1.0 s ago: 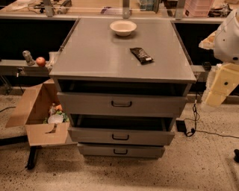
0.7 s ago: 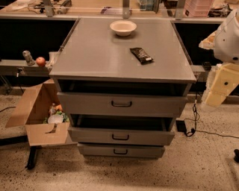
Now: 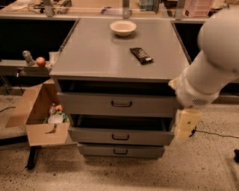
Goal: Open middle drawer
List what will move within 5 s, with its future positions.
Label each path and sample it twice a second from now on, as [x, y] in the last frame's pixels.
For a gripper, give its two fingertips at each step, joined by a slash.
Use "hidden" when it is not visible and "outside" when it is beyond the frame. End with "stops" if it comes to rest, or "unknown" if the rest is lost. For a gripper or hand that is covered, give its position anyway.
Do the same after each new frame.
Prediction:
robot gripper: [169, 84]/[179, 142] [157, 101]/[168, 156] [153, 105]/[164, 158] [148, 119]/[157, 167] [145, 125]/[153, 169] [143, 126]/[150, 167] [141, 127]/[147, 165] [137, 127]/[143, 163] [134, 127]/[139, 160] [134, 131]/[137, 157] [134, 134]/[135, 154]

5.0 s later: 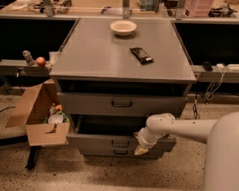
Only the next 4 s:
gray drawer with black handle: [121, 134] [121, 141] [120, 142] [120, 143] [120, 143] [120, 143] [120, 145] [120, 148] [119, 151]
robot gripper: [134, 134]/[135, 154] [135, 148]/[137, 160] [135, 150]/[138, 166] [135, 150]/[140, 172] [135, 146]/[143, 178] [136, 147]/[144, 182] [138, 155]/[143, 186] [138, 161]/[141, 178] [139, 166]/[142, 179]

